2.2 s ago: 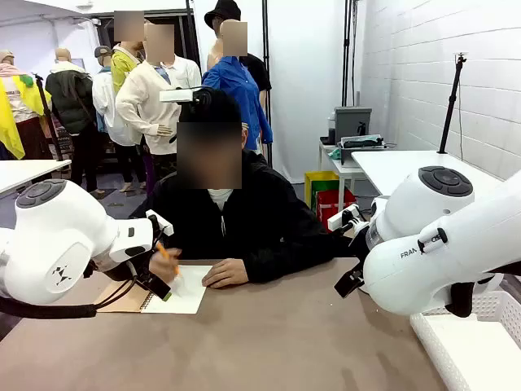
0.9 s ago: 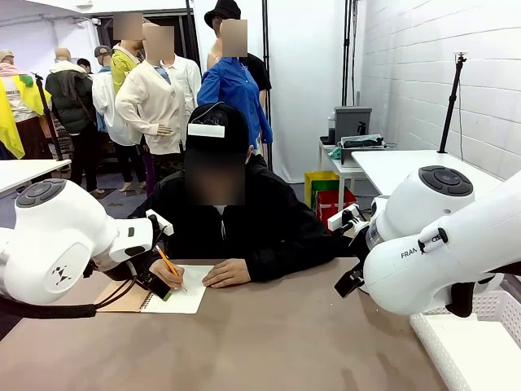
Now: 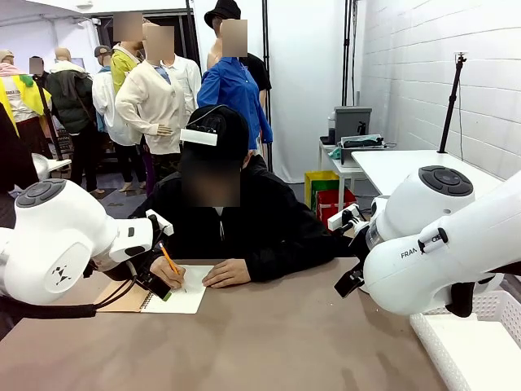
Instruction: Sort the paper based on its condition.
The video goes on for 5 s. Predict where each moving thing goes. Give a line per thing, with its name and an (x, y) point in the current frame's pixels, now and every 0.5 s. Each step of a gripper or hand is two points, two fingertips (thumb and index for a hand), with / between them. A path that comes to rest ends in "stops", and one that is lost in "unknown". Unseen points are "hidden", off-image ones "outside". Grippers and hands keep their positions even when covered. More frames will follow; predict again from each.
orange pencil: (173, 268) (172, 269) (171, 267) (170, 267) (169, 266) (168, 264) (161, 262) (145, 271) (136, 290) stops
hand on the left: (184, 270)/(181, 283) (183, 270)/(180, 283) (183, 270)/(179, 283) (182, 270)/(179, 282) (181, 269)/(177, 282) (180, 269)/(175, 282) (173, 268)/(168, 280) (152, 274)/(147, 288) (137, 284)/(132, 304) (142, 282)/(136, 302) (146, 281)/(142, 301)
hand on the right: (214, 267)/(202, 282) (214, 267)/(202, 282) (214, 267)/(202, 282) (214, 267)/(202, 282) (214, 267)/(202, 282) (214, 267)/(202, 282) (214, 267)/(202, 282) (211, 269)/(202, 283) (195, 281)/(191, 297) (178, 296)/(175, 314) (182, 293)/(174, 310)
robot's left gripper: (170, 299)/(146, 282) (172, 304)/(148, 288) (169, 299)/(147, 284) (151, 267)/(135, 247) (135, 240)/(123, 222) (135, 228)/(123, 211) (133, 219)/(121, 202) (123, 198)/(114, 182) (111, 186)/(101, 168) (106, 187)/(95, 169) (105, 187)/(93, 169)
robot's right gripper: (369, 276)/(341, 295) (358, 283)/(330, 301) (343, 283)/(317, 301) (329, 266)/(306, 286) (317, 226)/(294, 245) (317, 219)/(293, 237) (308, 198)/(284, 215) (300, 180)/(275, 194) (308, 171)/(282, 184) (314, 166)/(287, 180) (314, 165)/(288, 179)

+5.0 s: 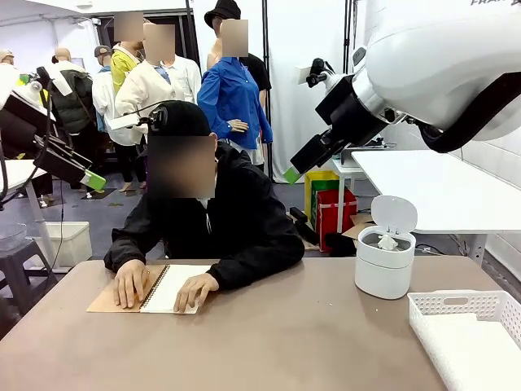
white sheet of paper: (177, 289) (177, 287) (177, 286) (177, 281) (179, 275) (180, 273) (193, 274) (210, 277) (207, 277) (207, 276) (203, 268)
hand on the left: (146, 281)/(142, 301) (150, 284)/(141, 303) (153, 287)/(141, 305) (152, 287)/(140, 306) (152, 287)/(140, 306) (151, 288)/(140, 306) (151, 288)/(140, 306) (152, 286)/(140, 306) (153, 281)/(139, 304) (152, 277)/(137, 300) (161, 266)/(150, 286)
hand on the right: (182, 293)/(174, 310) (183, 292)/(183, 302) (185, 291)/(190, 294) (186, 287)/(193, 290) (189, 283)/(196, 287) (191, 280)/(199, 284) (205, 280)/(209, 284) (224, 283)/(221, 287) (222, 284)/(219, 287) (221, 284)/(219, 287) (213, 272)/(213, 276)
robot's left gripper: (105, 187)/(93, 169) (88, 184)/(74, 165) stops
robot's right gripper: (314, 165)/(288, 179) (328, 164)/(301, 176) (332, 161)/(305, 173) stops

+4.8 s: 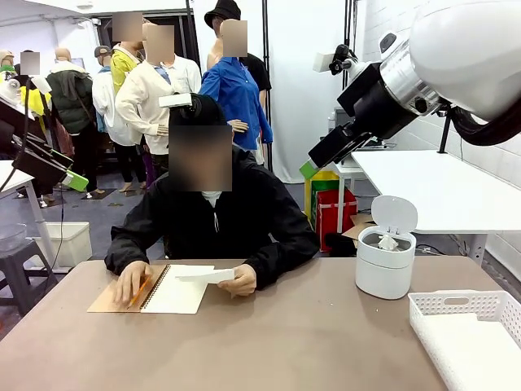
white sheet of paper: (207, 276) (197, 255) (193, 237) (207, 230) hidden hidden hidden hidden (332, 296) stops
hand on the left: (151, 275)/(135, 297) (175, 254)/(172, 270) (195, 234)/(205, 246) (196, 218)/(224, 238) (186, 223)/(208, 237) (192, 232)/(212, 242) (190, 231)/(208, 245) (184, 228)/(202, 246) (189, 235)/(203, 252) (195, 241)/(208, 256) (183, 249)/(188, 261)
hand on the right: (221, 283)/(218, 287) (202, 254)/(205, 260) (191, 227)/(196, 235) (210, 212)/(204, 221) (194, 223)/(184, 231) (200, 225)/(189, 229) (225, 226)/(219, 233) (255, 226)/(256, 238) (307, 255)/(302, 269) (263, 269)/(261, 282) (217, 271)/(218, 282)

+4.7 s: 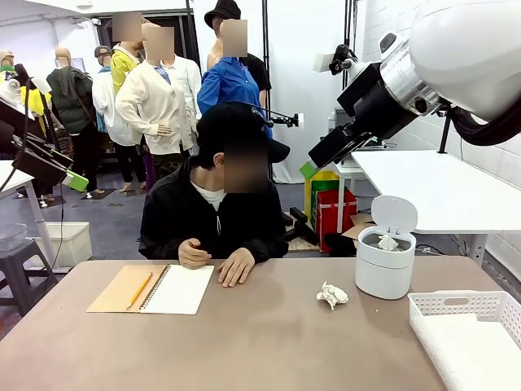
orange pencil: (139, 291) (139, 291) (139, 291) (139, 275) (153, 271) (155, 275) stops
hand on the left: (198, 242)/(210, 257) (174, 253)/(174, 264) (150, 264)/(138, 272) (144, 262)/(136, 273) (159, 266)/(159, 279) (161, 275)/(164, 289) (163, 279)/(164, 292) stops
hand on the right: (218, 270)/(220, 282) (216, 271)/(218, 282) (214, 273)/(215, 282) (205, 269)/(195, 284) stops
robot's right gripper: (332, 161)/(305, 173) (332, 161)/(305, 173) (332, 161)/(305, 173) (330, 190)/(304, 200) (330, 228)/(306, 241) (328, 243)/(304, 261) (338, 247)/(312, 266) (337, 247)/(311, 266) (336, 266)/(311, 284) (330, 279)/(304, 296) (335, 289)/(310, 306)

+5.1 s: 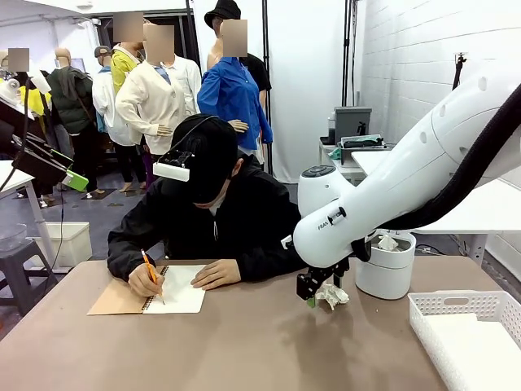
orange pencil: (153, 277) (150, 279) (150, 274) (155, 268) (159, 270) (159, 273) (160, 271) (160, 270) (156, 271) (162, 265) (163, 264)
white sheet of paper: (332, 296) (332, 299) (335, 290) (341, 262) (349, 238) (361, 213) (373, 225) (384, 236) (386, 239) (379, 241) (378, 242)
hand on the left: (162, 279)/(161, 292) (159, 282)/(155, 295) (159, 277)/(155, 289) (163, 270)/(161, 282) (165, 271)/(164, 283) (165, 275)/(164, 286) (166, 273)/(164, 284) (168, 271)/(165, 283) (164, 272)/(161, 285) (170, 266)/(167, 278) (172, 266)/(169, 277)
robot's right gripper: (336, 289)/(311, 306) (333, 292)/(315, 305) (329, 293)/(323, 297) (332, 261)/(330, 262) (345, 233)/(344, 233) (354, 212)/(353, 213) (366, 220)/(365, 221) (377, 232)/(376, 232) (383, 233)/(376, 237) (390, 227)/(369, 238) (393, 221)/(364, 235)

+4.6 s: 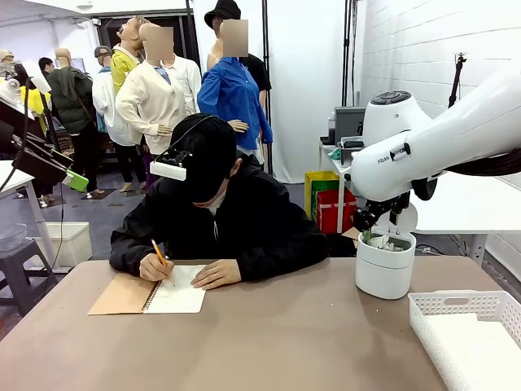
orange pencil: (164, 263) (163, 265) (163, 266) (162, 267) (163, 265) (162, 265) (159, 265) (161, 263) (159, 262) (157, 261) (153, 265)
hand on the left: (172, 265)/(169, 276) (171, 266)/(169, 278) (171, 267)/(168, 279) (170, 268)/(167, 280) (171, 267)/(168, 279) (171, 267)/(167, 279) (168, 267)/(163, 279) (170, 264)/(167, 276) (169, 263)/(165, 275) (167, 263)/(163, 275) (162, 269)/(157, 282)
robot's right gripper: (392, 226)/(368, 238) (392, 221)/(362, 234) (391, 221)/(362, 234) (381, 218)/(352, 232) (335, 205)/(308, 217) (306, 200)/(280, 206) (304, 186)/(277, 195) (304, 184)/(279, 193) (308, 182)/(286, 192) stops

